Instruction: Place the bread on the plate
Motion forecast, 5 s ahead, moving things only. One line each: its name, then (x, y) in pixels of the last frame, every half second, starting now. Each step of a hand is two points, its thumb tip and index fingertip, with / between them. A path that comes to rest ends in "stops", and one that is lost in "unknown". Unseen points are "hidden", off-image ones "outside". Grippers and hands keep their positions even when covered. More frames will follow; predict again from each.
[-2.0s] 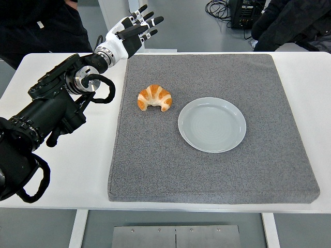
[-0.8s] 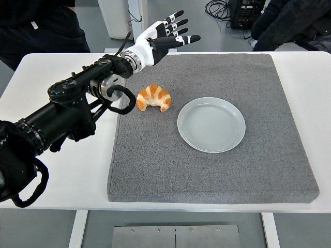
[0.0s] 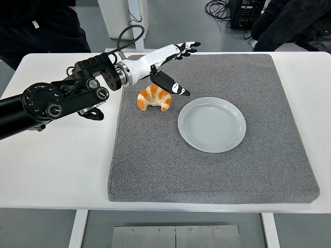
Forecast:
croissant: (155, 98) (155, 98) (155, 98) (155, 98) (155, 98) (155, 98) (159, 98) (164, 94) (173, 57) (181, 25) (191, 16)
white and black robot hand: (189, 94)/(200, 44) (164, 103)/(181, 59) (148, 110)/(169, 71) (152, 112)/(171, 74) (155, 109)/(173, 70) (159, 110)/(175, 75) (163, 109)/(175, 89) (168, 104)/(180, 90) (178, 67)/(191, 52) (186, 37)/(202, 21) (196, 29)/(213, 12)

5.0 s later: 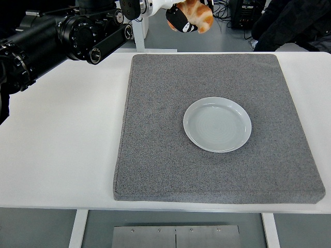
croissant: (191, 16) (206, 33) (217, 61) (216, 91) (207, 118) (202, 130) (201, 133) (206, 127) stops
white and black robot hand: (197, 28)/(213, 11) (210, 45)/(228, 28) (219, 73)/(239, 59) (216, 100)/(236, 90) (206, 126)/(226, 117) (201, 137)/(220, 129) (200, 139)/(219, 131) (210, 139)/(252, 105) (235, 117)/(274, 69) (218, 70)/(230, 22) (179, 36)/(166, 1)

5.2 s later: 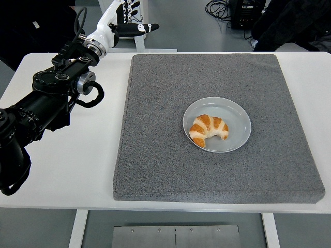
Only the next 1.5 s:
white and black robot hand: (159, 26)/(136, 0) (149, 22)/(124, 2) (155, 20)/(135, 5) (157, 20)/(137, 6)

